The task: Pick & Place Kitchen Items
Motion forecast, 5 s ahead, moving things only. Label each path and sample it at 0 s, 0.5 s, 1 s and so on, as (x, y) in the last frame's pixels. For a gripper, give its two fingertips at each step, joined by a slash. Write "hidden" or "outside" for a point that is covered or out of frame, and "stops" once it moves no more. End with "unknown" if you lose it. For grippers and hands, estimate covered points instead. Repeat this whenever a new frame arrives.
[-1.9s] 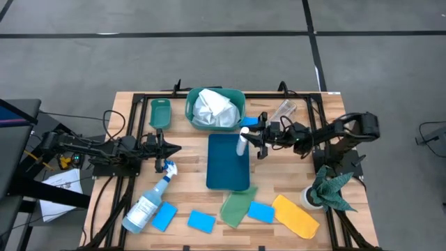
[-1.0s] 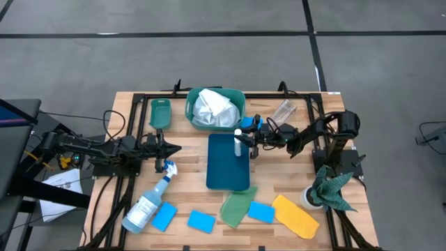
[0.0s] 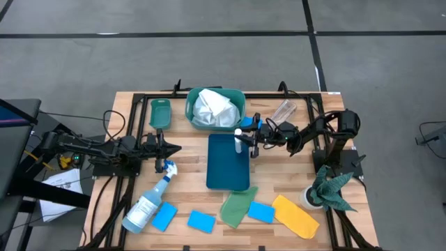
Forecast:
robot's right gripper: (234, 134)/(235, 129) (234, 136)/(234, 131) (231, 138)/(231, 134) (232, 138)/(233, 134) (232, 138)/(233, 129) (233, 138)/(234, 128) (239, 125)/(240, 115) (255, 116)/(255, 107) (270, 117)/(270, 110) (276, 119)/(276, 113) (283, 114)/(284, 108)

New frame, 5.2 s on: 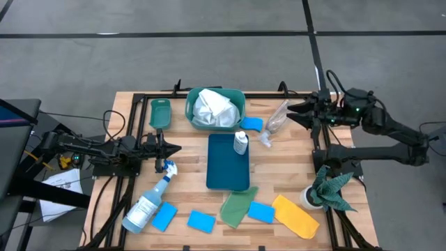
robot's right gripper: (285, 115)/(286, 109) (277, 119)/(278, 112) (278, 127)/(278, 118) (271, 130)/(269, 121) (265, 131)/(261, 123) (266, 139)/(261, 133) (267, 135)/(261, 127) (269, 136)/(262, 127) (268, 135)/(262, 126) (271, 139)/(264, 130) (268, 134)/(262, 125)

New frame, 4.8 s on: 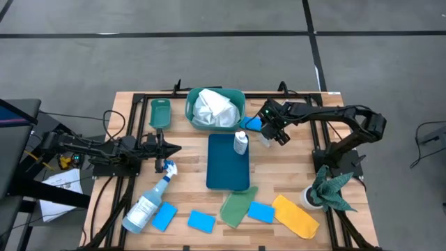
clear spray bottle: (278, 121) (278, 120) (277, 120) (277, 120) (277, 120) (277, 120) (277, 120) (278, 121) (282, 116) (277, 110) (277, 110)
robot's right gripper: (268, 136)/(261, 127) (267, 135)/(261, 125) (267, 137)/(261, 128) (266, 135)/(260, 126) (266, 137)/(260, 128) (266, 136)/(260, 128) (265, 135)/(262, 130) (265, 132)/(262, 127) (262, 118)/(262, 112) (260, 103)/(262, 97) (265, 95)/(268, 90)

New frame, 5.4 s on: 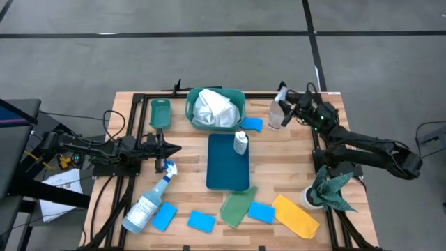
clear spray bottle: (278, 111) (278, 117) (279, 121) (279, 122) (279, 123) (280, 123) stops
robot's right gripper: (276, 98)/(280, 94) (279, 108)/(283, 104) (277, 110)/(284, 104) (277, 108)/(284, 101) (274, 113)/(280, 106) (275, 115)/(283, 107) (283, 116)/(292, 106) (287, 121)/(296, 110) (294, 122)/(302, 109) (297, 122)/(301, 104) (297, 116)/(292, 101)

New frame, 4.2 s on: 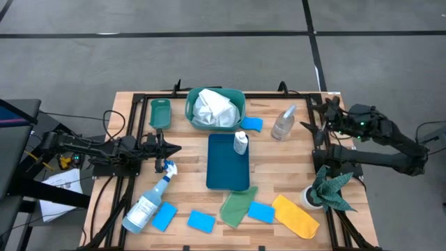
robot's right gripper: (299, 122)/(306, 107) (296, 119)/(296, 102) (292, 116)/(286, 101) (292, 118)/(286, 104) (293, 120)/(288, 107) (293, 118)/(291, 114) (294, 117)/(293, 114) (297, 116)/(296, 113) stops

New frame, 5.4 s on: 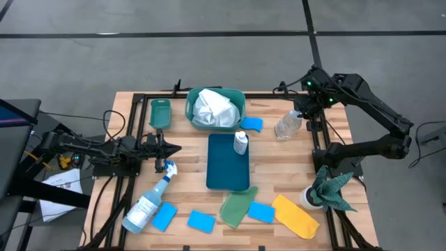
clear spray bottle: (289, 124) (289, 124) (287, 120) (286, 118) (285, 120) (283, 121) (278, 121) (265, 125) (255, 134) (247, 147) (240, 160)
robot's right gripper: (297, 116)/(297, 112) (297, 116)/(297, 113) (297, 111)/(297, 107) (297, 110)/(297, 106) (296, 111)/(296, 107) (295, 113)/(295, 109) (291, 108)/(291, 104) (279, 109)/(278, 105) (271, 114)/(271, 110) (269, 133)/(269, 129) (245, 143)/(245, 139)

